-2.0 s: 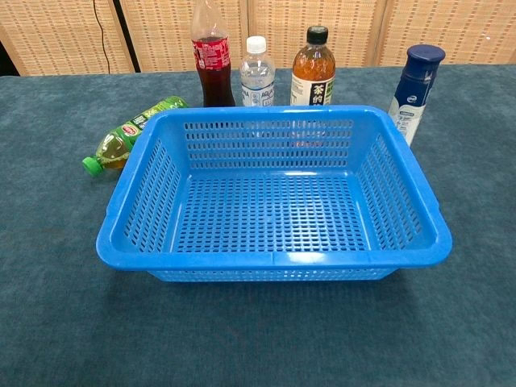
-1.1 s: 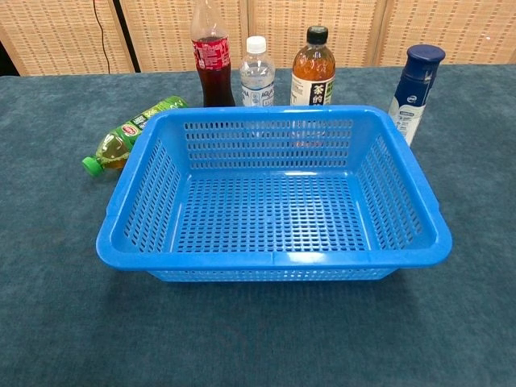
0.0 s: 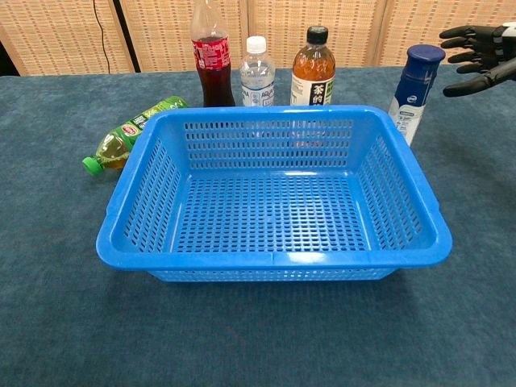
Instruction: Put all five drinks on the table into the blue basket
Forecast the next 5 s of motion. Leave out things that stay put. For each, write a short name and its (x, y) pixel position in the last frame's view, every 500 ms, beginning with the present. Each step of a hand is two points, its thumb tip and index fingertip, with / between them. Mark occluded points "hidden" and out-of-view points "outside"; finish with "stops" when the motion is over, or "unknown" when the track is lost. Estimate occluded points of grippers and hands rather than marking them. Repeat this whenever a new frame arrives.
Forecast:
blue and white yogurt bottle: (413, 98) (411, 97) (426, 78) (418, 41) (407, 124) (383, 186) (368, 196) stops
right robot hand: (444, 92)/(440, 35) (414, 92)/(422, 47) (427, 70)/(442, 27) outside (413, 152)/(406, 65) (435, 192)/(386, 94) (475, 98)/(455, 21) (410, 63)/(405, 0) (338, 74)/(341, 13) (307, 84)/(313, 28) (294, 82)/(301, 49)

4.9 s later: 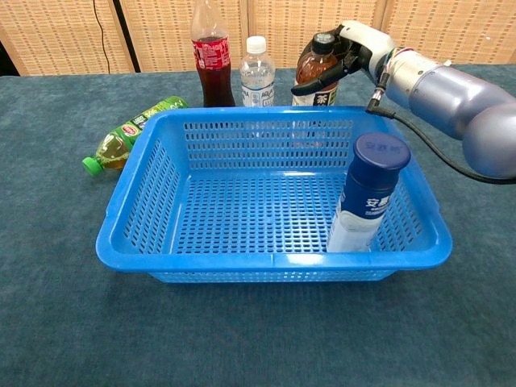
amber tea bottle with black cap: (314, 92) (325, 56) (334, 14) (355, 84) (352, 138) (344, 156) stops
clear water bottle with white cap: (258, 89) (258, 89) (258, 89) (258, 89) (258, 89) (258, 89) (258, 89) (258, 89) (259, 89) (272, 73) (274, 26)
right robot hand: (292, 90)/(298, 58) (304, 47)/(311, 15) outside (348, 113)/(342, 74) (370, 87)/(362, 30) (373, 36)/(369, 0) (314, 49)/(315, 0) (281, 74)/(287, 23) (259, 81)/(268, 40) (262, 63)/(276, 26) outside

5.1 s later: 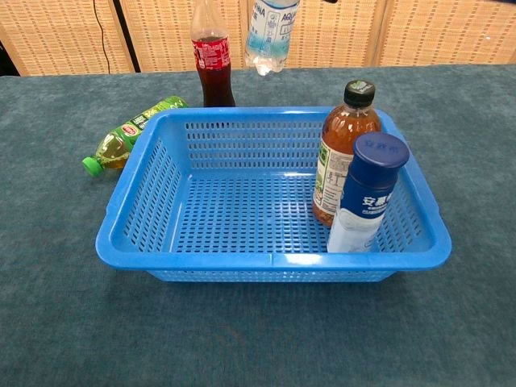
clear water bottle with white cap: (274, 16) (332, 58) (340, 105) (359, 135) (367, 147) stops
green tea bottle with green cap: (139, 135) (139, 135) (139, 135) (139, 135) (139, 135) (139, 135) (139, 135) (139, 135) (139, 135) (139, 134) (116, 105)
right robot hand: outside (335, 42)/(324, 0) (348, 89)/(332, 50) (362, 98)/(330, 35) (431, 46)/(415, 7) outside outside outside outside outside outside
left robot hand: outside outside outside outside outside outside (10, 124)/(31, 40) (72, 131)/(83, 60) (124, 141)/(131, 82) (143, 144)/(153, 98) (128, 108)/(131, 71)

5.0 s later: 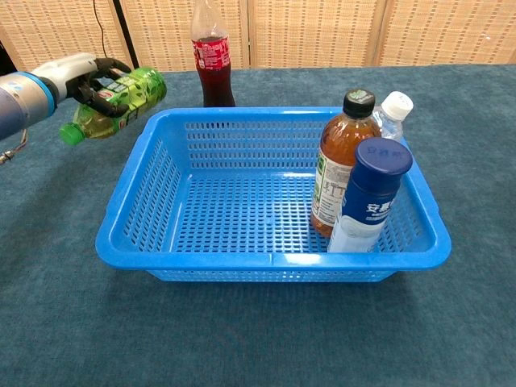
clear water bottle with white cap: (367, 147) (367, 147) (367, 147) (359, 145) (332, 139) stops
green tea bottle with green cap: (116, 105) (107, 47) (176, 107) (228, 173) (249, 193) (247, 199) stops
cola bottle with red label: (214, 65) (214, 65) (214, 65) (214, 65) (214, 65) (214, 65) (214, 65) (214, 65) (212, 63) (209, 39) (191, 11)
left robot hand: (128, 108)/(131, 71) (114, 54)/(124, 3) (179, 120)/(213, 55) (213, 173)/(246, 89) (166, 120)/(183, 25) (104, 55)/(80, 0) (172, 52)/(145, 2) (220, 58)/(194, 14) (223, 51)/(215, 25) (219, 28)/(210, 5) (216, 4)/(206, 0)

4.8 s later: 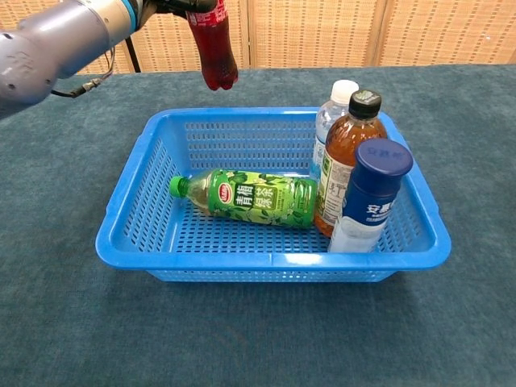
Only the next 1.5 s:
cola bottle with red label: (207, 14) (167, 8) (189, 50) (246, 88)
left robot hand: (216, 4)/(206, 0) outside (202, 54)/(225, 15) (254, 90)/(274, 45)

